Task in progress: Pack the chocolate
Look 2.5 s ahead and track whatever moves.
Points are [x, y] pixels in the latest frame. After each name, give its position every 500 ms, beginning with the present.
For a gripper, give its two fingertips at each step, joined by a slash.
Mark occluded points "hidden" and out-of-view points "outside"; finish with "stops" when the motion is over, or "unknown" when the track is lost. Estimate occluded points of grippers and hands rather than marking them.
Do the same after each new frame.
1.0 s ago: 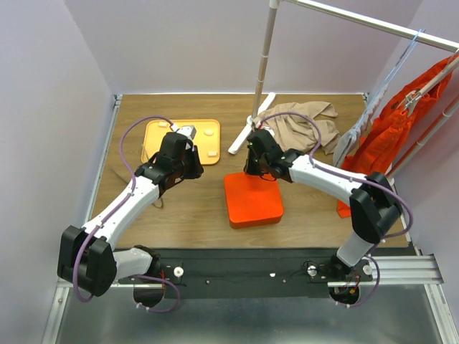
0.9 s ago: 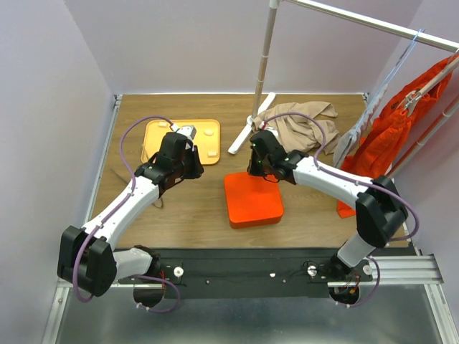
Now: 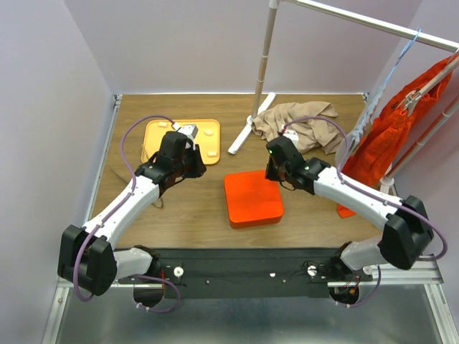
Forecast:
grey cloth on blue hanger: [356, 135] [354, 138] [358, 132] [361, 127] stops
robot's left gripper: [202, 168]/[206, 168] [203, 166]/[207, 166] [204, 161]/[208, 162] [200, 152]/[204, 152] [195, 150]/[203, 150] [189, 143]/[198, 143]
robot's right gripper: [267, 172]/[267, 172] [275, 189]/[275, 189] [279, 188]/[288, 189] [292, 162]/[306, 166] [283, 173]/[303, 179] [293, 168]/[314, 174]

